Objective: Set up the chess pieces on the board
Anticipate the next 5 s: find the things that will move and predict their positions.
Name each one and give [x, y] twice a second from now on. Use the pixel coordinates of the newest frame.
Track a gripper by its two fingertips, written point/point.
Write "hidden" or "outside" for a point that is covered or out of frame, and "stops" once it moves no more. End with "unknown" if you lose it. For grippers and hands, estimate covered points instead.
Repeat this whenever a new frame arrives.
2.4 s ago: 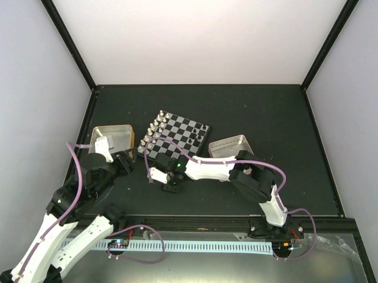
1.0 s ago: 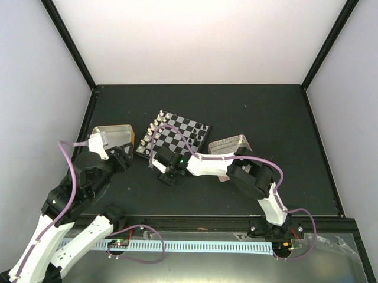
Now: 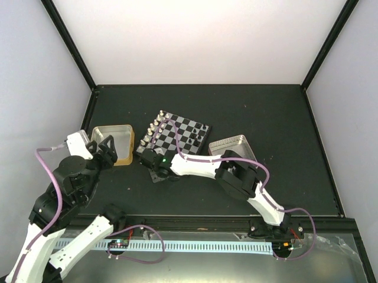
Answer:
left gripper: [110, 136]/[115, 147] [110, 136]/[114, 148] [110, 137]/[113, 149] [114, 138]/[116, 149] [118, 137]/[120, 148] [118, 137]/[119, 148] [119, 138]/[121, 148] [122, 138]/[123, 148] [139, 140]/[139, 149] [181, 145]/[180, 152] [191, 148]/[190, 154]
right gripper: [139, 158]/[142, 152] [140, 161]/[143, 155] [140, 164]/[143, 158] [148, 162]/[151, 157] [154, 161]/[159, 157] [150, 169]/[155, 164] [152, 171]/[157, 166] [157, 172]/[161, 167] [166, 169]/[170, 164] [183, 159]/[187, 154] [187, 155]/[191, 151]

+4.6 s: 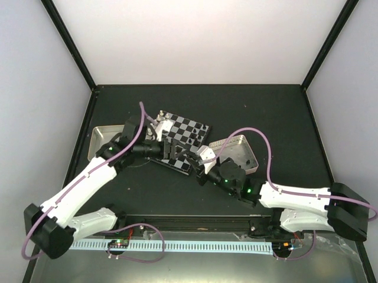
left gripper: [187, 146]/[185, 152] [191, 149]/[190, 154] [190, 150]/[189, 155] [188, 148]/[186, 153] [190, 147]/[188, 153] [193, 146]/[190, 152] [194, 146]/[191, 153] [192, 145]/[189, 152] [186, 141]/[184, 151] [180, 138]/[178, 149] [175, 136]/[173, 149]
right gripper: [185, 157]/[189, 153] [187, 155]/[191, 151] [186, 158]/[191, 153] [184, 164]/[195, 155] [202, 163]/[207, 152] [218, 161]/[218, 150] [218, 161]/[218, 149] [218, 161]/[218, 150] [220, 163]/[221, 155] [221, 166]/[224, 160] [223, 169]/[227, 166]

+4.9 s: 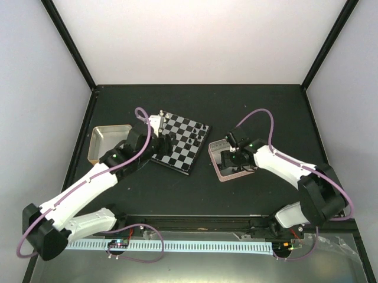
left gripper: [175, 135]/[173, 148] [176, 138]/[173, 150] [178, 138]/[175, 149] [179, 135]/[176, 147] [180, 135]/[177, 146] [181, 136]/[178, 147] [182, 137]/[179, 147] [183, 138]/[180, 148] [183, 138]/[180, 149] [184, 139]/[181, 150] [192, 144]/[188, 153]
right gripper: [223, 167]/[227, 165] [222, 170]/[227, 167] [221, 167]/[226, 165] [220, 164]/[225, 162] [224, 156]/[230, 156] [223, 153]/[228, 153] [220, 161]/[226, 160] [219, 165]/[224, 165] [219, 166]/[224, 166] [218, 165]/[223, 165] [206, 152]/[209, 151]

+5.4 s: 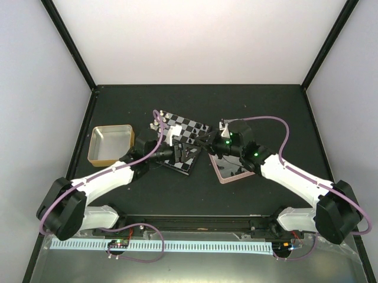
black chess piece: [197, 140] [196, 140] [195, 139] [194, 138] [192, 142] hidden hidden hidden hidden hidden [190, 155]
left gripper: [200, 147]/[194, 156] [200, 147]/[196, 153] [200, 145]/[197, 150] [197, 142]/[196, 147] [193, 145]/[191, 150] [185, 151]/[183, 157] [181, 154]/[179, 160] [180, 153]/[178, 160] [179, 153]/[178, 159] [181, 142]/[178, 149] [188, 144]/[186, 148]
right gripper: [196, 141]/[197, 139] [196, 141]/[196, 138] [195, 140]/[195, 137] [193, 140]/[194, 136] [191, 143]/[192, 140] [197, 155]/[198, 151] [197, 157]/[198, 154] [191, 158]/[193, 154] [190, 158]/[192, 154] [195, 155]/[197, 152] [190, 156]/[191, 153]

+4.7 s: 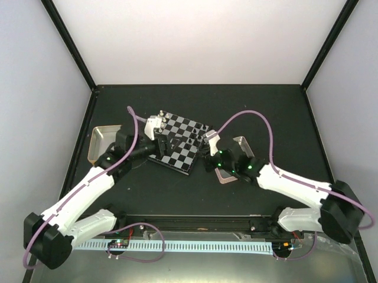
black chess piece: hidden [189, 155] [188, 156] [188, 153] hidden hidden hidden hidden [194, 146] stops
left gripper: [181, 139]/[178, 146] [189, 147]/[188, 149] [189, 152]/[188, 155] [189, 150]/[188, 154] [192, 145]/[188, 152] [199, 141]/[194, 147] [199, 141]/[194, 147] [193, 136]/[189, 144] [188, 132]/[184, 140] [182, 129]/[180, 138] [177, 125]/[174, 134]
right gripper: [197, 154]/[198, 151] [188, 157]/[189, 154] [187, 161]/[189, 155] [188, 165]/[193, 153] [211, 165]/[212, 157] [219, 168]/[220, 154] [221, 169]/[222, 154] [225, 165]/[225, 153] [229, 161]/[229, 151] [226, 160]/[226, 151] [218, 159]/[218, 151]

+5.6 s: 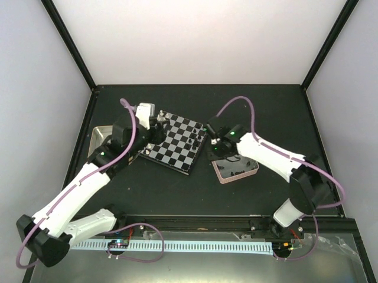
left gripper: [169, 121]/[168, 130] [164, 121]/[162, 130] [159, 121]/[158, 131] [160, 121]/[158, 131] [161, 121]/[158, 131] [162, 121]/[159, 131] [162, 121]/[160, 131] [162, 121]/[160, 131] [161, 123]/[158, 133] [158, 125]/[156, 135] [156, 127]/[154, 138]
right gripper: [208, 156]/[209, 151] [192, 160]/[195, 157] [178, 163]/[183, 162] [193, 158]/[197, 156] [208, 153]/[211, 149] [225, 158]/[229, 156] [236, 163]/[242, 163] [235, 159]/[240, 160] [218, 157]/[223, 156] [197, 156]/[202, 155] [177, 156]/[182, 154]

